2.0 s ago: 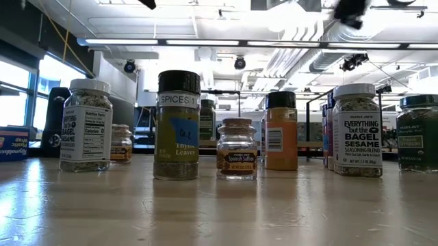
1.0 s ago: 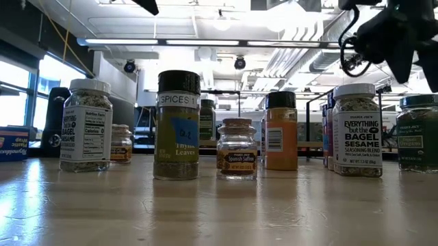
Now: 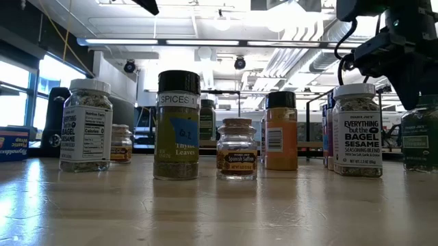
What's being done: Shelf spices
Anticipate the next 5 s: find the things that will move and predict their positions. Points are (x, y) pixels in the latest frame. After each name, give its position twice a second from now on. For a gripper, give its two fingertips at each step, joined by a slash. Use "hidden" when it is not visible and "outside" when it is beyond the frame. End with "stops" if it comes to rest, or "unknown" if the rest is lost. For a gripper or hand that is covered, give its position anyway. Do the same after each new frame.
green oregano jar: (424, 133) (346, 116) (268, 99) (223, 113) (219, 133) (215, 133) (215, 133) (215, 133) (215, 133) (213, 130) (201, 115)
robot's left gripper: (159, 15)/(159, 15) (159, 15)/(160, 15) (159, 14)/(159, 14) (121, 27)/(121, 27) (122, 26)/(122, 26) (122, 25)/(122, 25) (190, 8)/(189, 3) (224, 82)/(217, 78) (219, 114)/(210, 113) (221, 113)/(215, 112) (208, 90)/(204, 87)
robot's right gripper: (413, 109)/(432, 111) (394, 77)/(408, 79) (273, 47)/(278, 53) (232, 100)/(232, 103) (214, 115)/(213, 117) (218, 53)/(219, 59) (297, 21)/(304, 33) (321, 22)/(330, 38) (321, 21)/(329, 37) (319, 23)/(329, 38) (318, 25)/(328, 39)

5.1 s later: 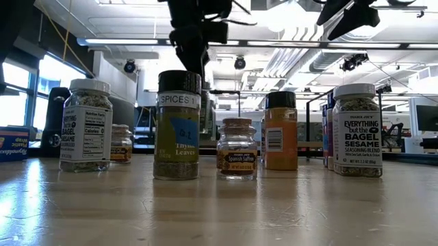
green oregano jar: (198, 111) (197, 117) (198, 120) (200, 119) (201, 119) (199, 121) (198, 122) stops
robot's left gripper: (204, 90)/(202, 88) (205, 95)/(204, 94) (207, 98)/(207, 98) (209, 97)/(209, 98) (208, 97)/(208, 98) (207, 98)/(206, 99) (207, 98)/(206, 99) (206, 85)/(206, 87) (197, 95)/(195, 92) (206, 106)/(207, 106) (209, 111)/(210, 111)

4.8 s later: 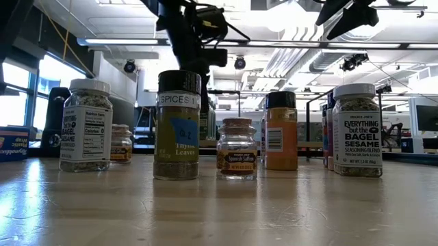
robot's left gripper: (209, 111)/(209, 111) (215, 109)/(216, 109) (227, 96)/(228, 96) (218, 34)/(218, 33) (163, 4)/(164, 3) outside outside outside outside outside outside
robot's right gripper: (317, 25)/(327, 39) (317, 25)/(327, 39) (317, 25)/(327, 39) (318, 21)/(320, 38) (295, 37)/(292, 61) outside outside outside outside outside outside

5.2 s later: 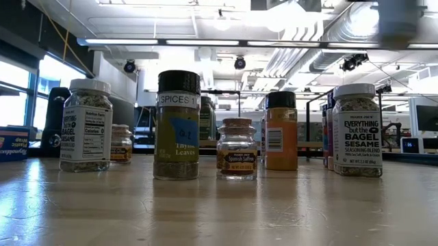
spice jar with silver lid: (398, 11) (261, 64) (241, 121) (231, 126) (231, 126) (231, 126) (231, 126) (226, 126) stops
robot's right gripper: outside/(374, 3) (254, 52)/(259, 60) (236, 104)/(239, 108) (223, 104)/(228, 108) (233, 75)/(236, 82) (237, 108)/(237, 109) (233, 117)/(233, 117) (224, 117)/(224, 117) (228, 118)/(229, 119) (230, 110)/(230, 111) (239, 119)/(240, 119)

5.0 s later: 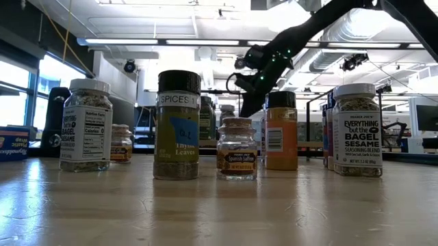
seasoning jar with white lid: (274, 133) (274, 133) (274, 133) (274, 133) (274, 133) (274, 133) (259, 116) (243, 100) (234, 102) (231, 118) (227, 124)
robot's right gripper: (239, 119)/(240, 119) (230, 119)/(231, 119) (235, 114)/(235, 114) (237, 92)/(237, 92) (283, 43)/(282, 46) (270, 84)/(285, 96) (269, 110)/(286, 116) (263, 108)/(271, 113) (238, 87)/(244, 91) (230, 103)/(235, 105) (223, 101)/(227, 102)

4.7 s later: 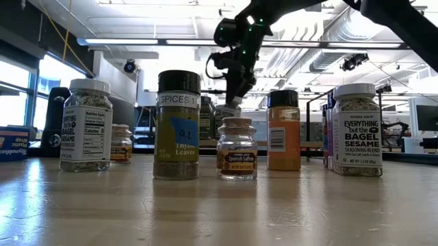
robot's right gripper: (228, 102)/(233, 104) (223, 100)/(226, 101) (222, 90)/(225, 90) (242, 107)/(243, 109) (237, 121)/(237, 121) (238, 119)/(238, 119) (227, 106)/(227, 106) (219, 104)/(219, 104) (217, 101)/(217, 102) (213, 69)/(213, 69) (269, 11)/(269, 11)

